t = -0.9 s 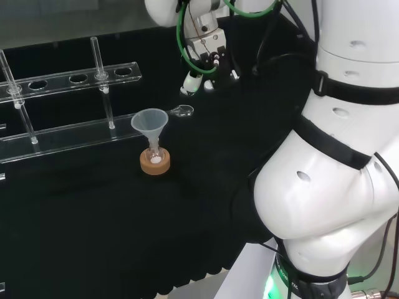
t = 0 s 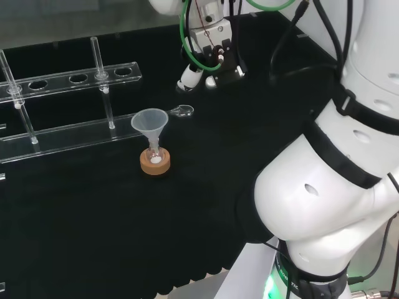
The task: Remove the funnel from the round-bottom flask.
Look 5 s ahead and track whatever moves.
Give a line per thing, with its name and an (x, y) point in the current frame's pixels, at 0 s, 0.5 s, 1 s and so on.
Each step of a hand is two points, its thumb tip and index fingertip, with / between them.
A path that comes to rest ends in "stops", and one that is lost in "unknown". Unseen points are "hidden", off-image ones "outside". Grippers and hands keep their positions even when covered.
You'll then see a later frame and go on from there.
five-fingered robot hand: (180, 89)/(210, 86) (168, 102)/(201, 94) (156, 115)/(193, 102) (147, 122)/(184, 106) (137, 128)/(176, 110) (140, 133)/(173, 113) (143, 138)/(170, 116) (146, 141)/(171, 119) (148, 143)/(172, 121) (150, 143)/(171, 122) (153, 140)/(170, 121)

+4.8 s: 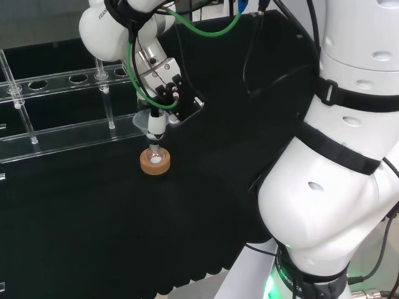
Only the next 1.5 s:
translucent plastic funnel: (152, 126) (151, 121) (149, 115) (148, 112)
five-fingered robot hand: (154, 141)/(171, 123) (153, 137)/(169, 118) (152, 133)/(168, 113) (151, 130)/(167, 110)

